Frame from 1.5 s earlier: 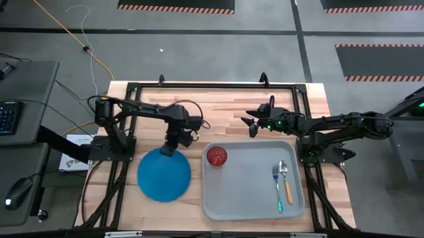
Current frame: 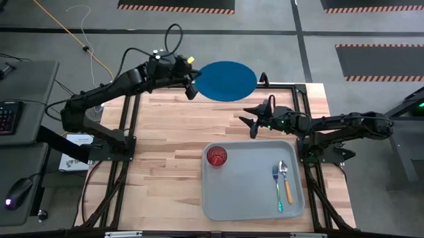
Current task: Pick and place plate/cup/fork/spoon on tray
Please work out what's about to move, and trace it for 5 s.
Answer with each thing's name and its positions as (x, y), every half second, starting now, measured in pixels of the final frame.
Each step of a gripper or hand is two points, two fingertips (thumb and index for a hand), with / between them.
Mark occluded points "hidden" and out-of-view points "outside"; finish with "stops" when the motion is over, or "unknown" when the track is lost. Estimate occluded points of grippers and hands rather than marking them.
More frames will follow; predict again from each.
blue plate: (225, 81) (239, 128) (252, 174) (257, 192) (256, 187) (253, 182) (251, 179) stops
robot's left gripper: (201, 73)/(201, 73) (209, 94)/(209, 94) (237, 147)/(237, 147) (247, 166)/(247, 166) (245, 163)/(245, 163) (242, 159)/(242, 161) (243, 155)/(241, 160) (243, 152)/(241, 160) (238, 138)/(236, 143) (219, 129)/(219, 129) (214, 124)/(214, 124)
robot's right gripper: (239, 117)/(243, 110) (255, 110)/(261, 104) (260, 107)/(266, 102) (259, 108)/(266, 103) (259, 108)/(266, 103) (259, 108)/(266, 103) (259, 108)/(266, 103) (259, 108)/(266, 103) (259, 108)/(265, 103) (255, 124)/(260, 120) (268, 164)/(269, 162)

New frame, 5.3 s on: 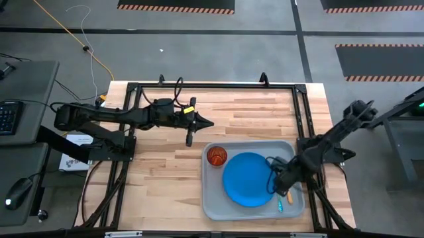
robot's left gripper: (214, 124)/(214, 124) (214, 124)/(214, 124) (214, 125)/(214, 125) (214, 125)/(214, 125) (214, 125)/(214, 125) (204, 115)/(204, 115) (187, 117)/(187, 117) (177, 129)/(177, 129) (171, 131)/(171, 131) stops
robot's right gripper: (283, 181)/(284, 181) (281, 180)/(281, 180) (279, 180)/(279, 180) (276, 180)/(276, 180) (274, 181)/(274, 181) (277, 169)/(277, 169) (258, 146)/(258, 146) (254, 140)/(254, 140) (261, 133)/(261, 133) (272, 121)/(272, 121) (266, 128)/(266, 128)

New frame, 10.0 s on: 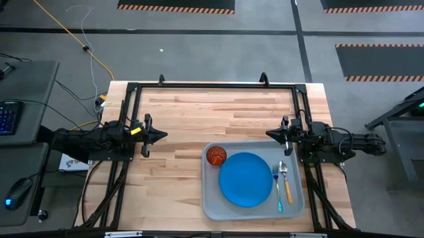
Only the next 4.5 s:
human hand: outside outside outside outside (0, 196)/(11, 191) (1, 195)/(13, 188) (3, 192)/(16, 184) (6, 189)/(19, 179) stops

